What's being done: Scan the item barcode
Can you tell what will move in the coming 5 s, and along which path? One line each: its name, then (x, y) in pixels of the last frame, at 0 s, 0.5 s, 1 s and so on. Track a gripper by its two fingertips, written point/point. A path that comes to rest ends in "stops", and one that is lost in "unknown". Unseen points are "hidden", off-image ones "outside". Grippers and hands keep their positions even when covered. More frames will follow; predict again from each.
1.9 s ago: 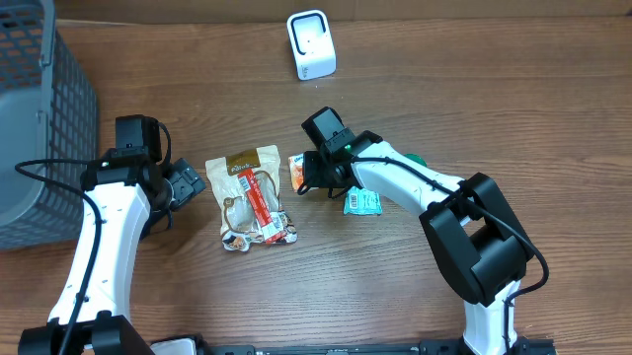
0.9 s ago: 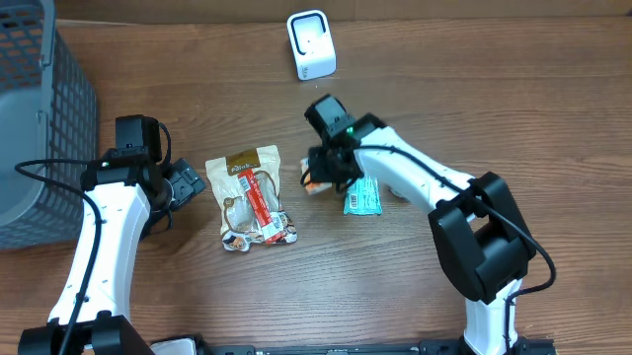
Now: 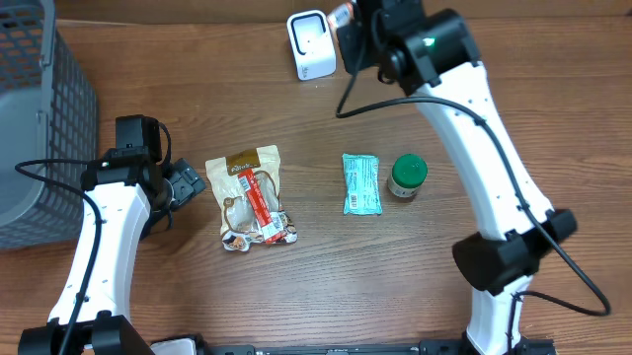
small orange packet: (343, 16) hidden hidden (318, 9) (325, 6) hidden hidden (470, 102) (482, 152) hidden hidden
robot's right gripper: (359, 32)/(359, 32) (319, 5)/(319, 5) outside (329, 15)/(329, 15) (323, 15)/(323, 15) (321, 15)/(321, 15) outside (501, 101)/(501, 101) (480, 153)/(499, 161) (475, 134)/(504, 145) (379, 138)/(410, 140)

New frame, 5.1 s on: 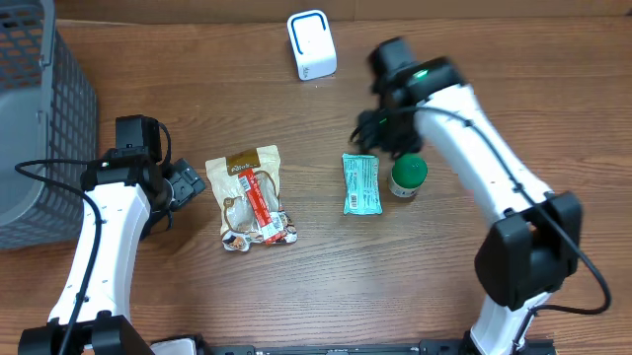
teal wipes packet: (361, 184) (361, 184) (361, 184) (354, 187) (337, 192) (323, 197) (321, 200) (320, 203) stops
robot's right gripper: (360, 149)/(390, 148) (336, 189)/(368, 183) (338, 190)/(373, 185) (321, 196)/(358, 192) (298, 202)/(336, 196) (320, 201)/(361, 195) (307, 215)/(343, 219) (290, 224)/(327, 229) (298, 192)/(336, 180) (318, 178)/(350, 166) (316, 174)/(352, 165)

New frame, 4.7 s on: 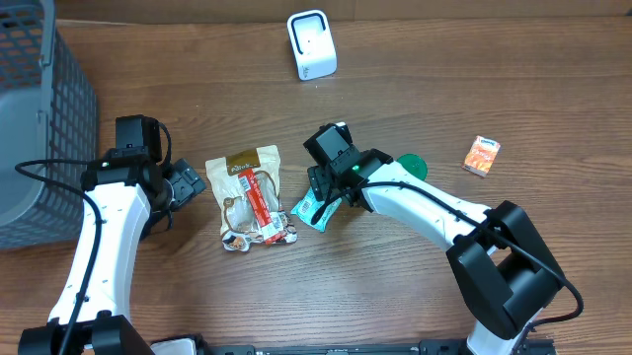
teal wipes packet: (322, 203) (322, 207) (322, 212) (323, 216) stops
robot's right gripper: (322, 181)/(357, 170) (315, 176)/(351, 167) (328, 191)/(367, 184) (323, 192)/(368, 185) (324, 214)/(370, 210) (330, 216)/(366, 221) (331, 216)/(362, 222) (339, 209)/(374, 219) (338, 214)/(358, 219) (332, 217)/(351, 222) (335, 219)/(347, 223)

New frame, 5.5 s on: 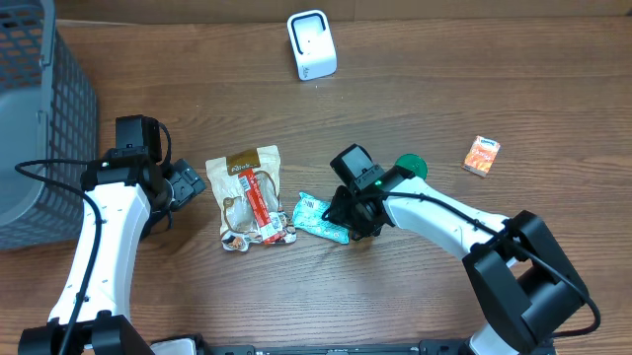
teal wipes packet: (324, 218) (333, 215) (331, 177) (326, 124) (326, 60) (310, 12) hidden (341, 5) (332, 14) (323, 22) (317, 29)
robot's right gripper: (335, 220)/(349, 225) (346, 221)/(346, 221) (351, 176)/(352, 176) (350, 112)/(350, 112) (355, 52)/(356, 51) (336, 1)/(336, 1) outside outside (337, 7)/(337, 7) (327, 29)/(327, 29) (318, 34)/(318, 34)

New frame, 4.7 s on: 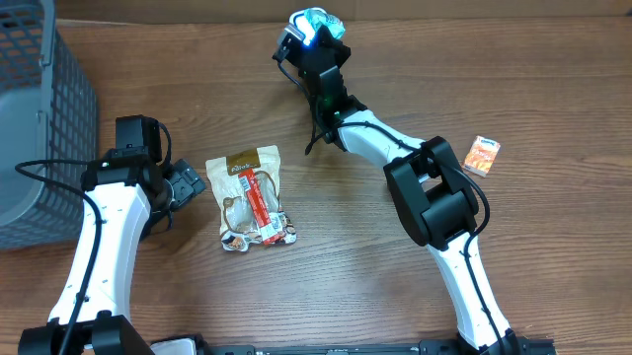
teal wipes packet: (319, 26) (317, 31) (314, 35) (355, 26) (436, 71) (482, 139) (497, 159) (504, 167) hidden hidden hidden
robot's right gripper: (323, 31)/(323, 31) (316, 38)/(317, 38) (313, 40)/(313, 40) (354, 2)/(354, 2) (461, 89)/(462, 89) (503, 147)/(504, 147) (490, 140)/(526, 166) (443, 141)/(483, 163) (394, 152)/(440, 165) (391, 170)/(431, 180) (391, 178)/(431, 185)

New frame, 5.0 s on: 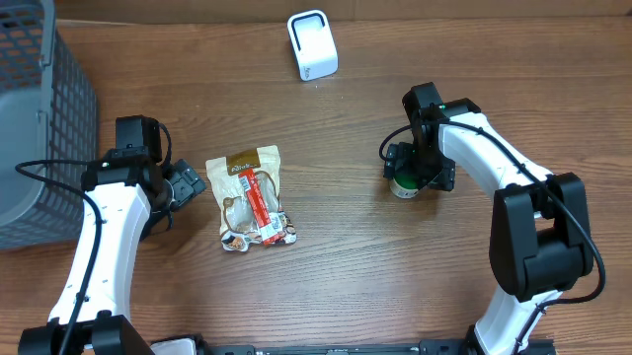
robot's right gripper: (391, 178)/(431, 185) (391, 176)/(429, 181) (385, 178)/(423, 181) (386, 179)/(420, 180) (386, 180)/(421, 181) (388, 176)/(416, 177) stops

